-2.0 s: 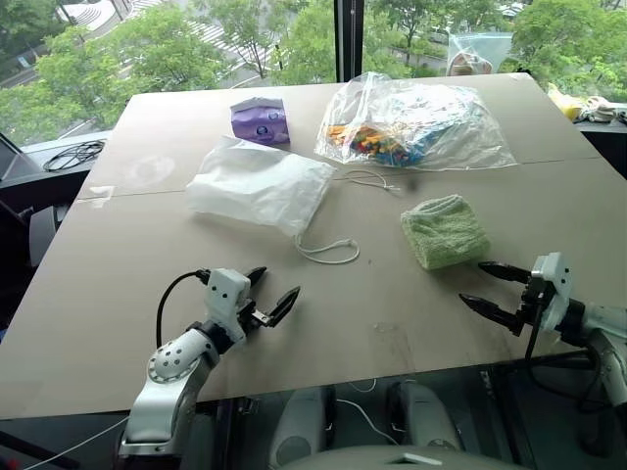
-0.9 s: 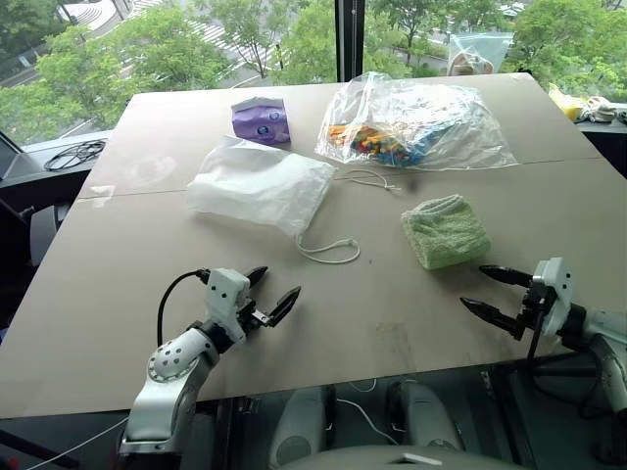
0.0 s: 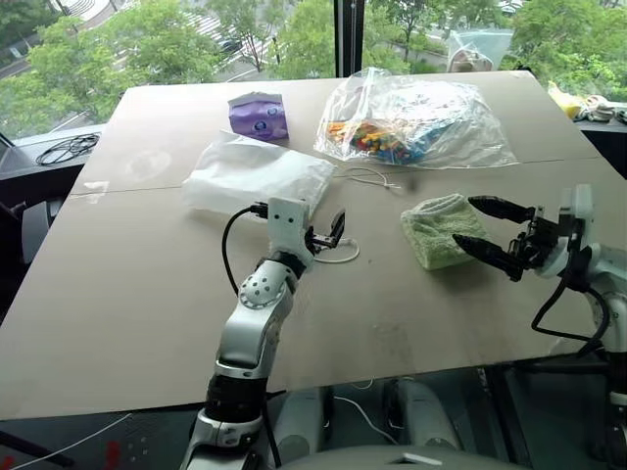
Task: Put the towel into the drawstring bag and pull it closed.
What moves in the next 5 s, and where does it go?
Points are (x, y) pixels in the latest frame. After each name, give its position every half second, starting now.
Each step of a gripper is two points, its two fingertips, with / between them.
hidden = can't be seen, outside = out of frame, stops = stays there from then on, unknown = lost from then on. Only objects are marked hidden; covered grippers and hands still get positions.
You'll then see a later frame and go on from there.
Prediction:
white drawstring bag: (262, 185) (262, 185) (262, 185) (257, 179) (257, 175) (259, 172) (264, 171) (272, 169) (284, 169) (288, 171) (274, 184)
green towel: (445, 232) (445, 232) (445, 232) (445, 232) (443, 231) (438, 230) (426, 230) (392, 229) (375, 196) (362, 190) (356, 197)
left gripper: (305, 205)/(344, 210) (281, 203)/(323, 211) (277, 190)/(315, 213) (291, 199)/(305, 209) (287, 194)/(295, 199) (272, 183)/(279, 187) (269, 178)/(276, 181) (278, 176)/(284, 179) (294, 174)/(299, 176) (304, 163)/(308, 165) (315, 159)/(318, 162)
right gripper: (453, 235)/(467, 199) (452, 240)/(466, 203) (453, 237)/(469, 201) (455, 237)/(471, 201) (452, 235)/(468, 205) (444, 234)/(458, 217) (429, 235)/(435, 233) (399, 239)/(404, 236) (382, 205)/(386, 203) (368, 200)/(372, 197) (359, 210)/(362, 207)

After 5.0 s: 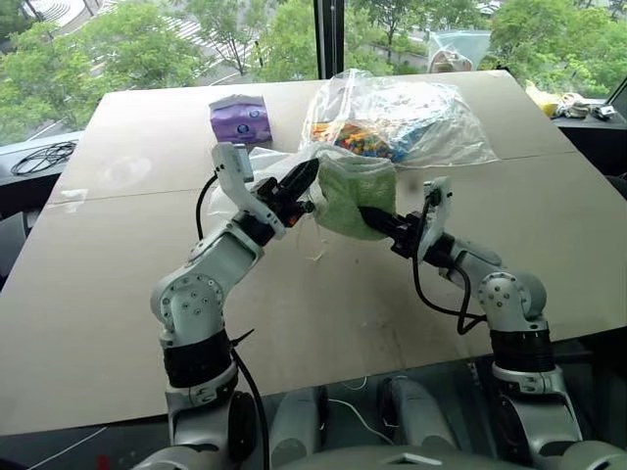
white drawstring bag: (274, 184) (274, 160) (274, 191) (285, 185) (294, 178) (318, 186) (338, 190) (331, 189) (324, 189) (319, 187) (312, 182)
green towel: (356, 197) (356, 186) (351, 197) (352, 200) (355, 203) (352, 203) (345, 205) (341, 202) (337, 200) (335, 197) (332, 199)
left gripper: (315, 159)/(318, 162) (334, 172)/(337, 175) (345, 180)/(347, 183) (364, 192)/(366, 195) (381, 203)/(383, 206) (363, 193)/(366, 196) (344, 173)/(347, 176) (336, 166)/(339, 169) (328, 159)/(331, 162) (322, 156)/(325, 158) (301, 160)/(315, 163)
right gripper: (359, 210)/(362, 207) (357, 194)/(361, 191) (351, 207)/(354, 199) (353, 215)/(356, 207) (359, 222)/(362, 214) (353, 210)/(357, 202) (349, 207)/(353, 203) (366, 211)/(370, 207) (382, 215)/(388, 211) (405, 211)/(409, 208) (409, 166)/(413, 163)

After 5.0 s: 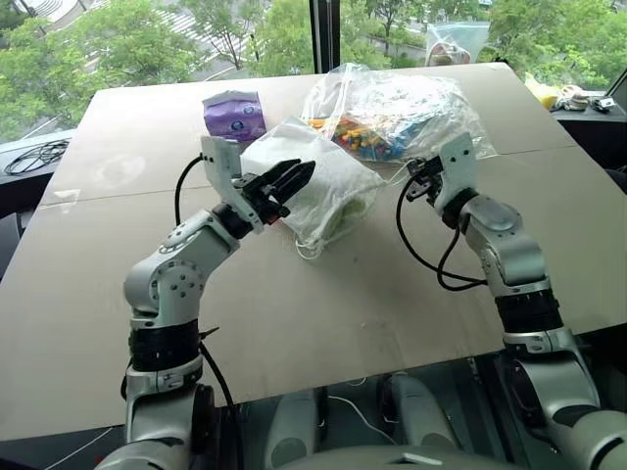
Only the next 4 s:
white drawstring bag: (312, 182) (313, 179) (312, 177) (310, 175) (314, 161) (322, 145) (316, 161) (322, 168) (313, 180)
green towel: (332, 199) (331, 196) (328, 192) (325, 189) (322, 172) (322, 150) (322, 163) (326, 171) (322, 187)
left gripper: (301, 160)/(315, 163) (273, 235)/(287, 243) (300, 233)/(310, 240) (307, 225)/(311, 230) (263, 208)/(267, 211) (184, 179)/(188, 180) (111, 177)/(116, 178) (101, 175)/(106, 176) (255, 215)/(278, 233)
right gripper: (409, 166)/(413, 163) (404, 160)/(409, 156) (403, 154)/(408, 151) (401, 151)/(406, 147) (430, 125)/(435, 121) (493, 101)/(498, 99) (537, 129)/(542, 127) (551, 143)/(555, 141) (435, 250)/(448, 233)

